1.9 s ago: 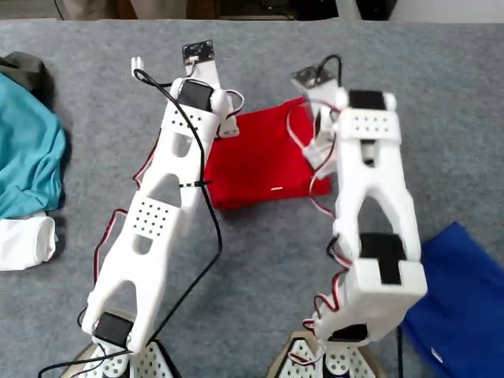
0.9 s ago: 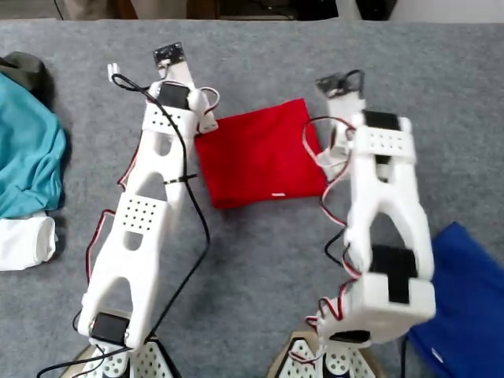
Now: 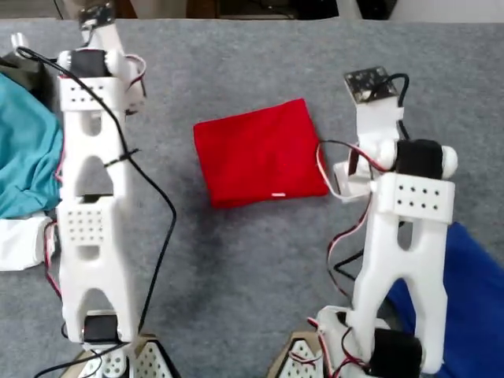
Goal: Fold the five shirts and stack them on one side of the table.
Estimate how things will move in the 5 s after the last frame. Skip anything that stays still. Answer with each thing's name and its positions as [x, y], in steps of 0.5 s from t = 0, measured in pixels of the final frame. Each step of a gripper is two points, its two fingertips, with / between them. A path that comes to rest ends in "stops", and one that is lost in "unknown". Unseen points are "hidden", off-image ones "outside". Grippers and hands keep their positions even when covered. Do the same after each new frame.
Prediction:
red shirt: [260, 155] [260, 155] [260, 155] [260, 155] [260, 155] [260, 155] [260, 155] [262, 155] [267, 151] [301, 154] [373, 202]
left gripper: [117, 120]/[126, 119] [105, 157]/[115, 156] [103, 185]/[113, 184] [104, 203]/[114, 201] [108, 210]/[117, 208] [111, 215]/[120, 213] stops
right gripper: [366, 197]/[355, 199] [361, 201]/[349, 201] [350, 197]/[340, 193] [330, 192]/[321, 179] [318, 185]/[307, 170] [307, 180]/[294, 164] [298, 177]/[285, 167] [293, 172]/[287, 168] [303, 164]/[298, 159] [340, 156]/[336, 150] [417, 197]/[416, 190]

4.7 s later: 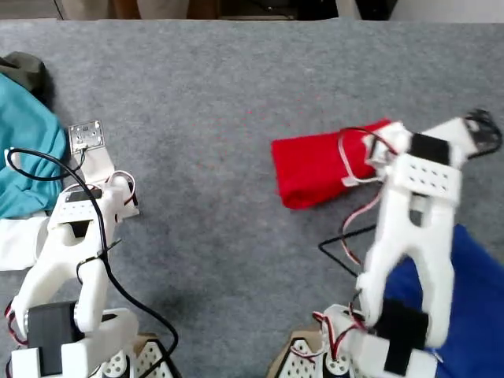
red shirt: [335, 164] [406, 235] [446, 276] [453, 295] [455, 311] [454, 314] stops
teal printed shirt: [22, 152] [22, 152] [22, 152] [22, 152] [22, 152] [22, 152] [22, 152] [22, 152] [23, 152] [24, 148] [37, 140]
left gripper: [111, 215]/[120, 213] [111, 215]/[120, 213] [111, 215]/[120, 213] [111, 216]/[120, 215] [104, 217]/[113, 216] [67, 222]/[77, 219] outside outside outside [0, 146]/[6, 142] [51, 126]/[59, 120]
right gripper: [373, 160]/[369, 153] [457, 230]/[458, 222] [493, 294]/[495, 287] [495, 314]/[498, 306] [480, 305]/[482, 293] [389, 230]/[379, 224] [306, 161]/[290, 162] [257, 133]/[243, 137] [254, 125]/[241, 128] [270, 119]/[257, 122] [314, 111]/[301, 112]

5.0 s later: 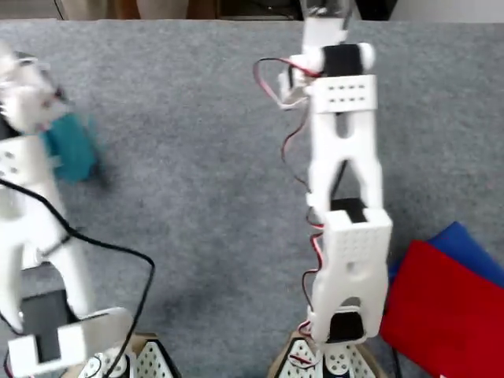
teal printed shirt: [37, 140] [57, 146] [60, 150] stops
left gripper: [51, 126]/[59, 120] [172, 148]/[197, 150] [43, 154]/[72, 126] [52, 181]/[69, 169] [73, 151]/[97, 131] [66, 183]/[81, 169] [65, 154]/[74, 149] [154, 136]/[168, 136] [138, 150]/[156, 149] [37, 155]/[58, 144] [54, 171]/[62, 166]
right gripper: [314, 111]/[301, 112] [409, 111]/[396, 108] [365, 139]/[352, 139] [333, 149]/[320, 152] [333, 149]/[320, 152] [333, 150]/[320, 153] [332, 158]/[319, 161] [341, 160]/[329, 162] [355, 161]/[343, 163] [354, 161]/[341, 163] [347, 161]/[335, 162]

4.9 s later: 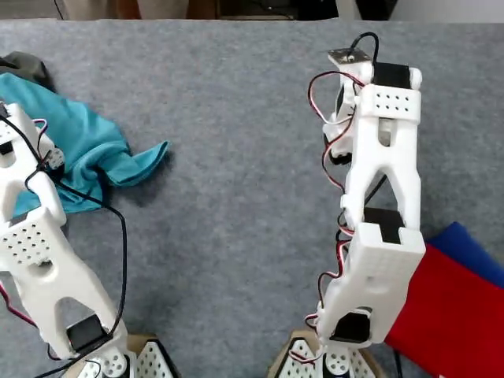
teal printed shirt: [60, 150] [81, 154] [146, 173] [189, 187] [189, 187] [189, 187] [193, 184] [246, 168] [284, 159] [291, 158] [290, 157]
left gripper: [47, 175]/[55, 169] [102, 162]/[110, 159] [211, 171]/[222, 172] [234, 178]/[253, 183] outside outside outside [9, 234]/[33, 216] [114, 189]/[149, 166] [176, 175]/[201, 160] [189, 166]/[200, 159]
right gripper: [347, 161]/[335, 162] [351, 161]/[338, 163] [372, 161]/[360, 161] [383, 150]/[369, 150] [266, 150]/[250, 157] [171, 180]/[155, 190] [189, 177]/[180, 182] [296, 145]/[289, 148] [393, 161]/[384, 161] [412, 136]/[398, 135] [362, 128]/[345, 131]

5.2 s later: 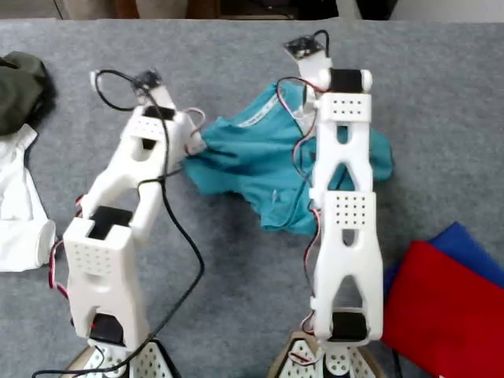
teal printed shirt: [290, 157] [270, 144] [257, 150] [248, 160] [264, 185] [266, 184] [260, 184] [236, 188] [216, 190] [205, 189] [194, 189]
left gripper: [186, 160]/[193, 156] [154, 93]/[160, 87] [158, 80]/[165, 74] [174, 84]/[192, 69] [166, 95]/[191, 76] [189, 172]/[213, 166] [187, 204]/[201, 203] [131, 207]/[139, 204] [87, 201]/[96, 197] [69, 196]/[78, 191] [51, 191]/[60, 186]
right gripper: [328, 133]/[311, 139] [331, 143]/[317, 147] [280, 191]/[271, 195] [274, 238]/[265, 243] [339, 244]/[323, 250] [362, 159]/[345, 161] [365, 140]/[349, 142] [335, 134]/[319, 136] [317, 137]/[302, 139] [318, 150]/[306, 152] [319, 163]/[310, 165]

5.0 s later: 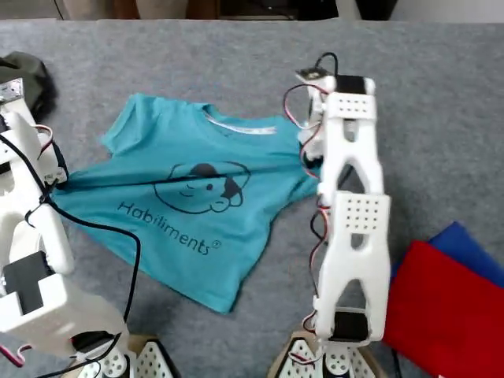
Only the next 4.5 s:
teal printed shirt: [194, 189] [211, 198] [217, 210] [219, 214] [220, 215] [218, 215] [217, 214] [217, 214] [221, 215] [223, 213]
left gripper: [51, 191]/[60, 186] [81, 167]/[90, 164] [96, 179]/[105, 176] [98, 186]/[107, 183] [94, 203]/[103, 201] [91, 200]/[100, 196] [89, 198]/[98, 195] [89, 198]/[98, 195] [99, 203]/[108, 201] [102, 205]/[110, 202]
right gripper: [319, 163]/[310, 165] [350, 203]/[341, 206] [361, 252]/[352, 256] [381, 243]/[364, 253] [321, 174]/[302, 183] [235, 131]/[217, 141] [216, 141]/[202, 149] [224, 151]/[217, 156] [249, 154]/[241, 158] [263, 147]/[255, 151]

